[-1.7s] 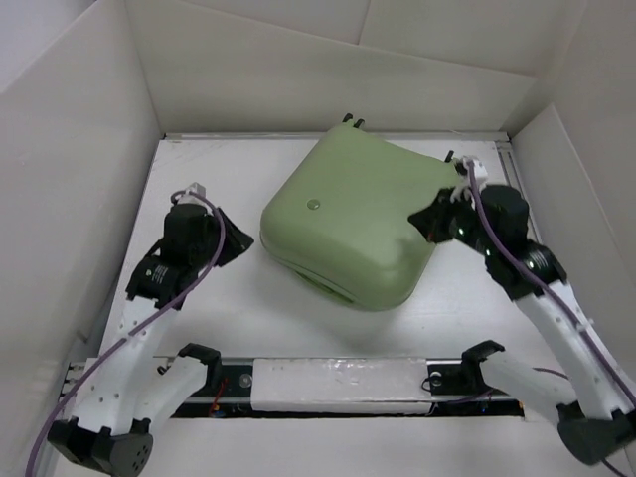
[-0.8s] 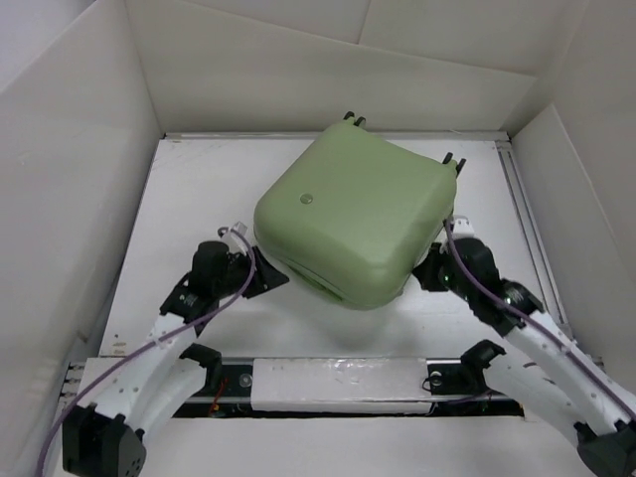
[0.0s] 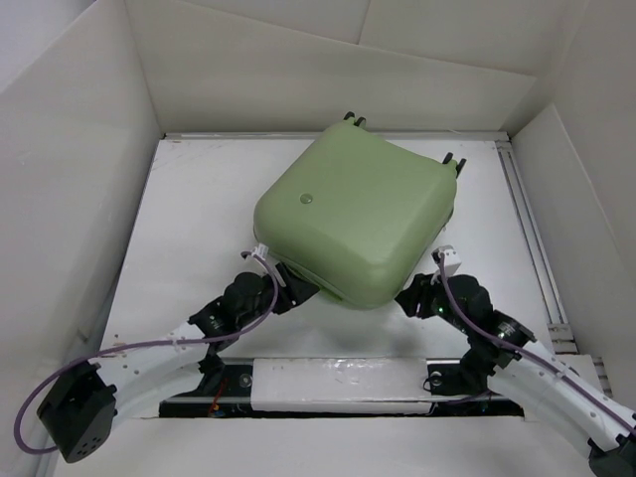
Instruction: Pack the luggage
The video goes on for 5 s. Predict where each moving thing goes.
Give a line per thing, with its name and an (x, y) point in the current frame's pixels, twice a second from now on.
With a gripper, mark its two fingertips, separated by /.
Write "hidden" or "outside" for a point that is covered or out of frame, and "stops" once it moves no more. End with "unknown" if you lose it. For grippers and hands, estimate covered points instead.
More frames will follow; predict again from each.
green hard-shell suitcase: (356, 213) (356, 213) (358, 203) (369, 193) (393, 194) (388, 191) (378, 186) (372, 193) stops
robot's left gripper: (303, 292)/(316, 286) (306, 286)/(318, 280) (323, 273)/(328, 270) (328, 262)/(333, 259) (328, 250)/(332, 247) (349, 265)/(354, 263) (397, 299)/(399, 298) (390, 297)/(391, 297) (315, 259)/(323, 256) (312, 278)/(329, 273) (324, 283)/(335, 279)
robot's right gripper: (394, 295)/(406, 292) (393, 290)/(396, 289) (399, 271)/(399, 271) (398, 284)/(398, 284) (383, 285)/(383, 285) (413, 277)/(413, 277) (412, 265)/(412, 265) (394, 288)/(394, 288) (398, 284)/(398, 284) (390, 289)/(390, 289) (382, 297)/(382, 297)

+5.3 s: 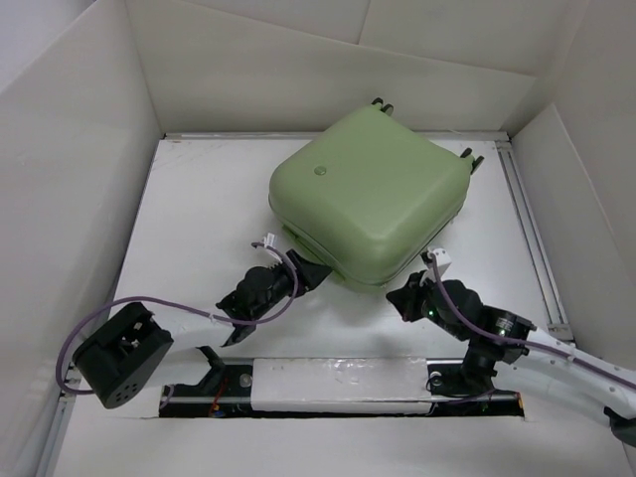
green hard-shell suitcase: (371, 194) (373, 193) (380, 188) (380, 188) (380, 188) (379, 188) (378, 186) (378, 185) (380, 184) (374, 184) (372, 184)
robot's left gripper: (317, 271)/(329, 266) (326, 267)/(336, 263) (342, 264)/(344, 263) (331, 262)/(338, 258) (329, 268)/(337, 265) (328, 266)/(337, 262) (337, 262)/(344, 259) (341, 263)/(344, 261) (347, 261)/(349, 260) (354, 275)/(356, 275) (335, 269)/(342, 267)
robot's right gripper: (386, 296)/(386, 296) (379, 299)/(379, 299) (334, 319)/(334, 319) (376, 309)/(393, 307) (395, 279)/(415, 276) (389, 274)/(401, 271) (384, 273)/(395, 270) (384, 273)/(386, 272) (380, 275)/(380, 275) (340, 273)/(340, 273) (323, 295)/(346, 285)

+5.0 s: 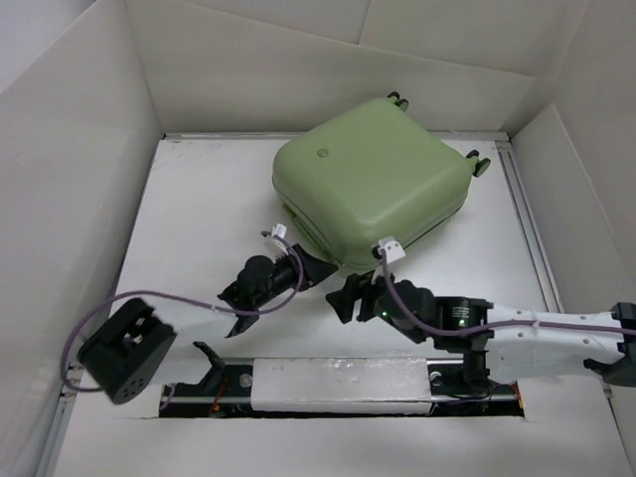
green hard-shell suitcase: (372, 184) (372, 184) (372, 184) (361, 187) (334, 194) (329, 197) (328, 198) (328, 198) (330, 197) (330, 193) (332, 191)
robot's left gripper: (329, 267)/(336, 265) (267, 187)/(278, 176) (256, 114)/(269, 98) (290, 178)/(298, 165) (252, 220)/(261, 203) (225, 201)/(244, 186) (246, 254)/(254, 250) (261, 279)/(272, 274) (283, 283)/(299, 279) (287, 271)/(297, 267) (293, 270)/(303, 266)
robot's right gripper: (328, 293)/(350, 283) (417, 243)/(417, 243) (469, 231)/(469, 231) (437, 211)/(437, 211) (408, 188)/(408, 188) (408, 171)/(429, 167) (404, 278)/(408, 275) (380, 284)/(396, 277) (379, 275)/(392, 270) (377, 270)/(390, 265) (382, 265)/(382, 265)

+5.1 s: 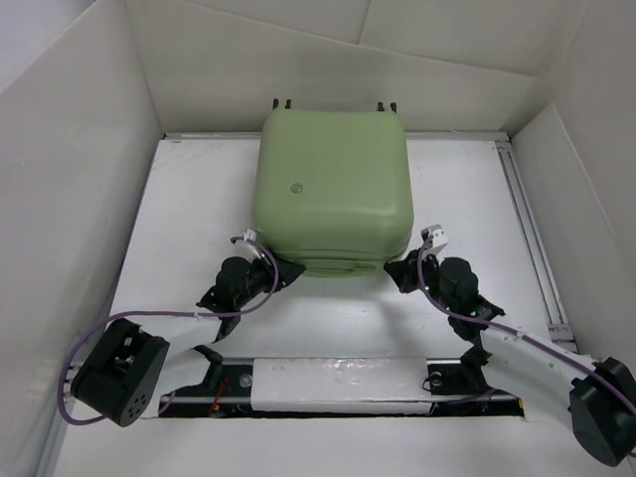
green hard-shell suitcase: (333, 191) (349, 192) (361, 193) stops
robot's left gripper: (294, 270)/(303, 266) (316, 276)/(325, 273) (355, 291)/(357, 290) (344, 294)/(349, 295) (348, 287)/(359, 288) (335, 283)/(351, 283) (343, 280)/(357, 279) (351, 273)/(354, 273) (347, 274)/(349, 274) (340, 275)/(342, 275) (303, 280)/(305, 280)
robot's right gripper: (383, 265)/(383, 265) (357, 270)/(357, 270) (343, 281)/(343, 281) (349, 291)/(360, 285) (373, 298)/(379, 296) (368, 302)/(379, 298) (367, 299)/(378, 296) (365, 306)/(380, 302) (369, 290)/(392, 291) (380, 268)/(403, 276) (406, 259)/(406, 260)

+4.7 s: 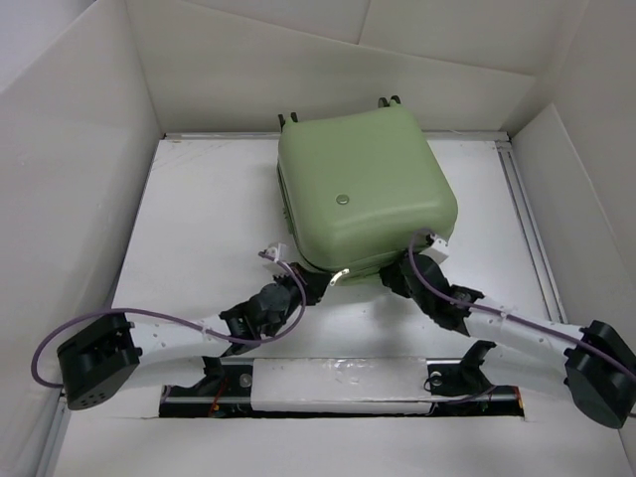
green hard-shell suitcase: (363, 194) (366, 192) (381, 200) (383, 200) (382, 199) (378, 193) (375, 189) (371, 192) (365, 201) (346, 179) (360, 184)
robot's left gripper: (327, 273)/(329, 273) (298, 282)/(300, 282) (274, 244)/(294, 231) (269, 197)/(281, 174) (281, 188)/(291, 166) (279, 156)/(288, 137) (282, 149)/(289, 134) (278, 152)/(284, 138) (257, 174)/(263, 161) (250, 212)/(251, 211) (330, 272)/(333, 272)
robot's right gripper: (385, 269)/(393, 273) (420, 259)/(421, 261) (449, 250)/(464, 258) (437, 258)/(445, 259) (413, 276)/(428, 275) (395, 268)/(407, 266) (395, 263)/(411, 260) (389, 279)/(389, 279) (395, 295)/(396, 295) (381, 255)/(382, 255) (415, 256)/(416, 256)

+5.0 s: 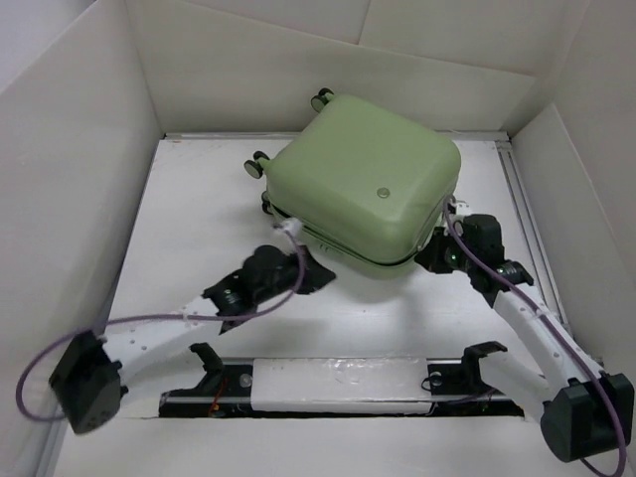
green hard-shell suitcase: (361, 184) (365, 187) (380, 185) stops
robot's left gripper: (331, 272)/(333, 272) (372, 288)/(375, 288) (382, 276)/(384, 276) (364, 274)/(368, 273) (263, 207)/(274, 185) (275, 172)/(283, 147) (279, 164)/(285, 140) (280, 155)/(282, 138) (268, 148)/(269, 140) (273, 176)/(274, 174) (265, 181)/(274, 169)
robot's right gripper: (415, 256)/(416, 256) (416, 264)/(417, 264) (413, 240)/(413, 240) (413, 271)/(413, 271) (404, 272)/(413, 269) (398, 288)/(411, 282) (394, 293)/(409, 286) (431, 277)/(431, 277) (413, 277)/(421, 281) (402, 272)/(416, 277) (430, 257)/(441, 261)

